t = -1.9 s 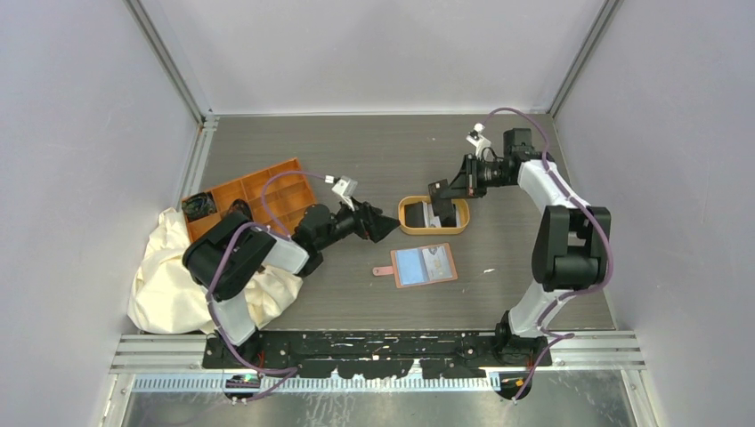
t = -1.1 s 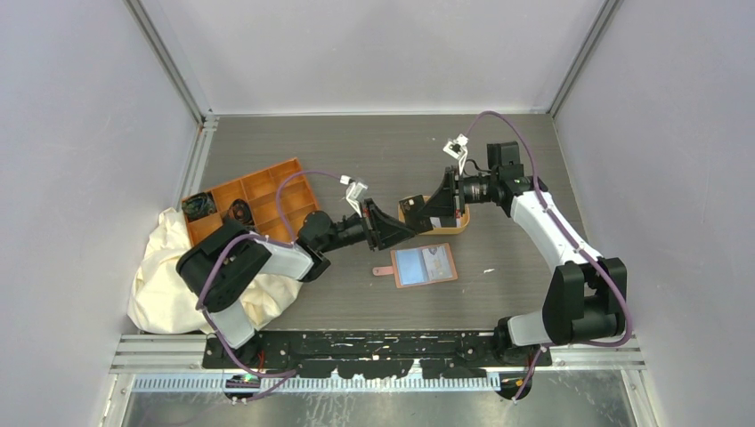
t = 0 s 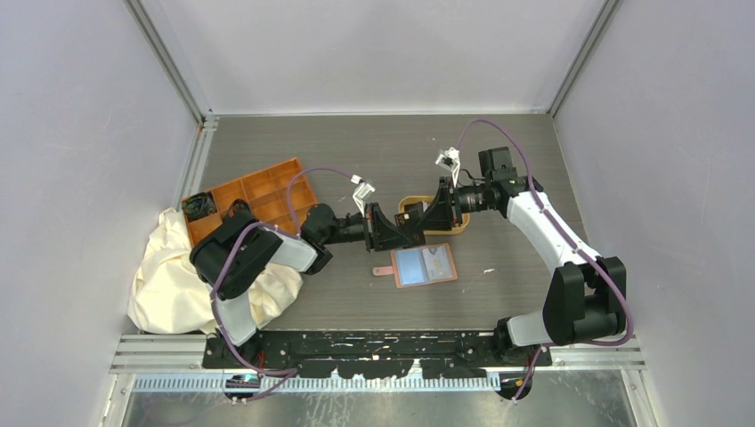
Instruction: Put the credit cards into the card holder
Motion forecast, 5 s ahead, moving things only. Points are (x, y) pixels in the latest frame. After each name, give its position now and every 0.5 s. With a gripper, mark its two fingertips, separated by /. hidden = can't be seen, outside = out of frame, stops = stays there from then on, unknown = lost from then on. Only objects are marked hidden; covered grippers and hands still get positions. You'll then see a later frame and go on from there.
black credit card: (410, 229) (413, 236) (416, 236) (423, 247) hidden hidden (425, 243) (429, 247) (436, 251) stops
white credit card: hidden hidden (431, 215) hidden hidden (432, 193) stops
yellow oval tray: (433, 215) (433, 215) (433, 215) (433, 214) (433, 211) (433, 196) stops
robot's left gripper: (413, 241)/(413, 241) (414, 247)/(414, 248) (396, 234)/(399, 241) (375, 225)/(383, 232) (370, 234)/(379, 241) (378, 242)/(385, 246) (389, 264)/(398, 268) (387, 269)/(398, 273) (409, 286)/(417, 298) (419, 277)/(425, 293) (415, 268)/(418, 282)
robot's right gripper: (415, 227)/(416, 224) (414, 231)/(414, 228) (419, 227)/(419, 227) (426, 245)/(426, 245) (436, 221)/(436, 221) (441, 208)/(441, 208) (428, 232)/(428, 232) (433, 241)/(433, 241) (441, 245)/(441, 245) stops

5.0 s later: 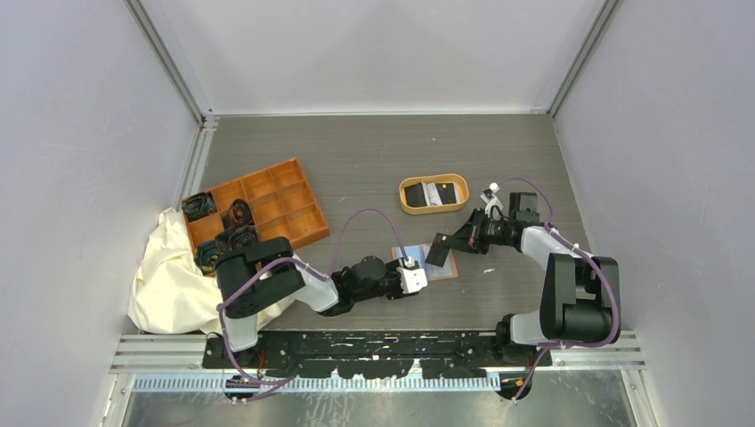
black credit card: (439, 249) (438, 245) (438, 241) (437, 239) (432, 244) (428, 246) (427, 249) (423, 252) (419, 251) (418, 250) hidden
robot's left gripper: (415, 268)/(418, 282) (407, 252)/(413, 265) (394, 245)/(407, 258) (381, 252)/(394, 253) (386, 250)/(400, 250) (391, 248)/(400, 248) (393, 248)/(399, 248) (395, 248)/(401, 248) (396, 247)/(402, 247) (380, 243)/(392, 245) (426, 263)/(434, 268)
robot's right gripper: (444, 243)/(444, 243) (446, 241)/(446, 241) (444, 238)/(444, 238) (443, 234)/(443, 234) (439, 240)/(439, 240) (435, 241)/(435, 241) (433, 244)/(433, 244) (428, 248)/(428, 248) stops

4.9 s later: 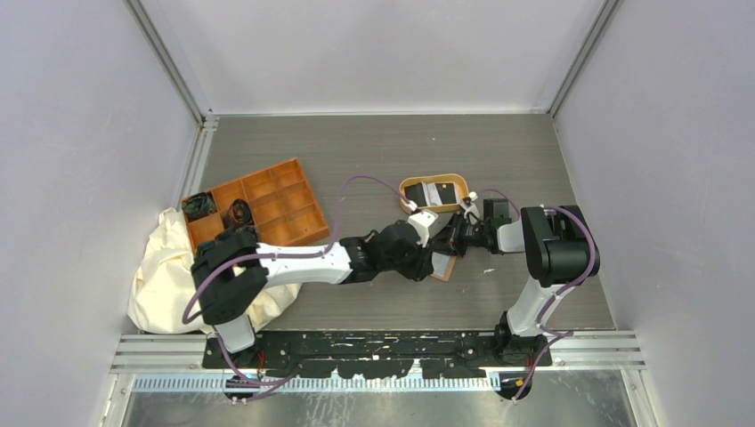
robot's left gripper: (424, 263)/(431, 268) (433, 262)/(442, 267) (428, 253)/(440, 260) (423, 252)/(435, 259) (389, 241)/(406, 253) (378, 235)/(390, 242) (388, 245)/(395, 248) (392, 250)/(399, 254) (395, 247)/(403, 251) (400, 248)/(407, 252) (401, 251)/(408, 255)
robot's right gripper: (424, 245)/(425, 247) (424, 246)/(425, 247) (423, 244)/(425, 247) (424, 240)/(429, 245) (435, 228)/(440, 228) (428, 234)/(429, 229) (426, 246)/(426, 245) stops

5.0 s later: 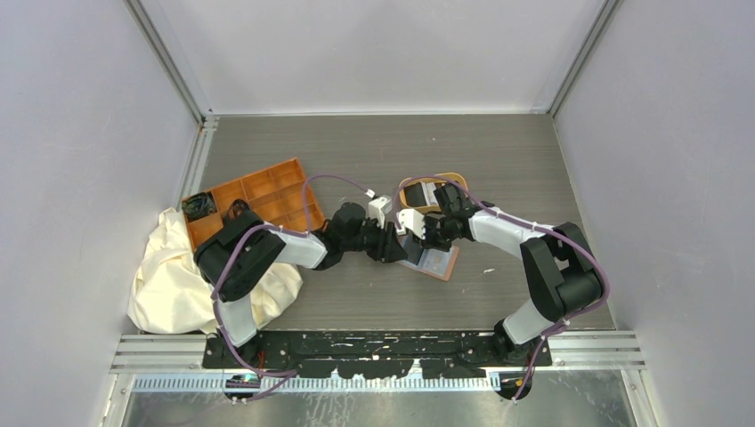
black credit card: (413, 248) (415, 250) (419, 251) (419, 251) (419, 251) (419, 251) hidden hidden (442, 255) stops
robot's left gripper: (401, 252)/(408, 256) (405, 256)/(411, 260) (409, 255)/(414, 259) (410, 255)/(415, 259) (412, 255)/(417, 258) (412, 256)/(417, 258) (422, 258)/(429, 262) (435, 260)/(444, 266) (422, 230)/(433, 240) (377, 159)/(398, 166) (366, 178)/(388, 187)
robot's right gripper: (425, 247)/(425, 246) (425, 247)/(425, 246) (429, 251)/(429, 247) (437, 253)/(437, 245) (444, 259)/(444, 249) (448, 261)/(447, 251) (450, 256)/(449, 246) (453, 240)/(456, 231) (450, 203)/(473, 183) (429, 170)/(443, 170) (423, 179)/(436, 180)

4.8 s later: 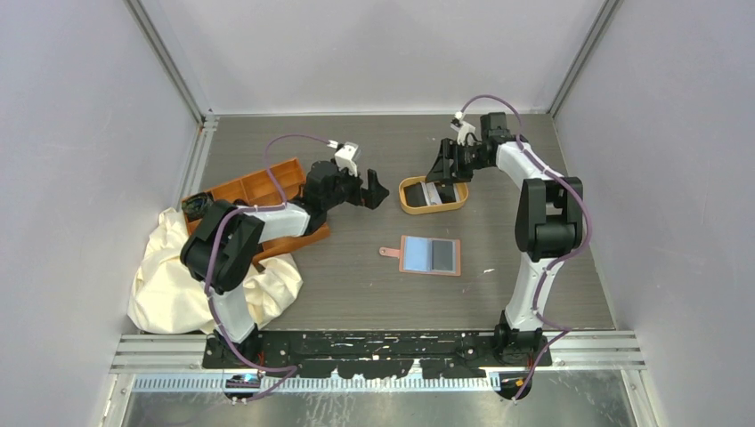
white credit card: (432, 193) (432, 193) (432, 193) (432, 193) (432, 193) (432, 193) (432, 193) (432, 193) (433, 192) (440, 190) (448, 188)
robot's left gripper: (363, 181)/(388, 190) (369, 185)/(386, 189) (380, 188)/(392, 192) (387, 194)/(398, 198) (388, 195)/(398, 198) (389, 195)/(398, 199) (389, 195)/(398, 199) (388, 195)/(398, 199) (388, 195)/(398, 199) (385, 182)/(399, 183) (415, 176)/(439, 175)
robot's right gripper: (426, 181)/(439, 182) (425, 183)/(437, 184) (427, 187)/(439, 190) (418, 186)/(426, 190) (415, 185)/(420, 189) (408, 194)/(415, 198) (409, 194)/(416, 198) (418, 191)/(423, 195) (426, 190)/(430, 192) (441, 187)/(441, 187) (449, 185)/(449, 185)

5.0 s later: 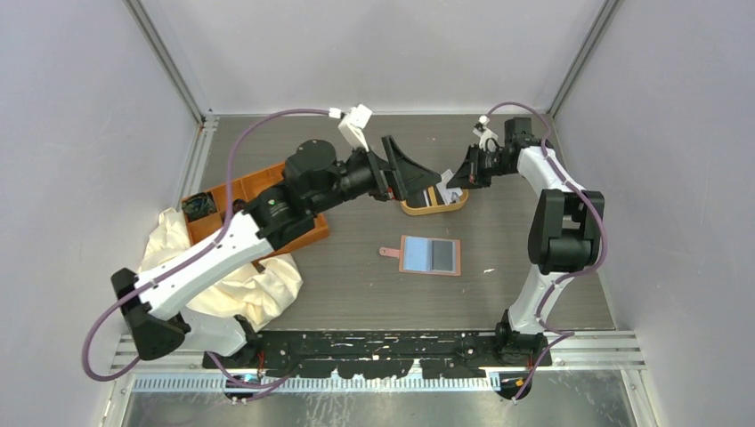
white credit card: (448, 188) (448, 196) (439, 208) (421, 214) (415, 222) (415, 224) (415, 227) (414, 240) (413, 253) stops
robot's left gripper: (415, 174)/(439, 173) (420, 187)/(449, 186) (379, 233)/(400, 238) (395, 217)/(401, 219) (401, 210)/(402, 212) (403, 215)/(404, 217) (400, 217)/(400, 217) (390, 240)/(391, 240) (405, 246)/(405, 246) stops
robot's right gripper: (449, 186)/(449, 186) (449, 192)/(449, 192) (440, 208)/(440, 208) (420, 213)/(420, 213) (414, 221)/(414, 221) (414, 223)/(414, 223) (416, 226)/(419, 220) (451, 276)/(449, 242) (466, 277)/(460, 244) (466, 267)/(464, 247) (455, 260)/(453, 244)

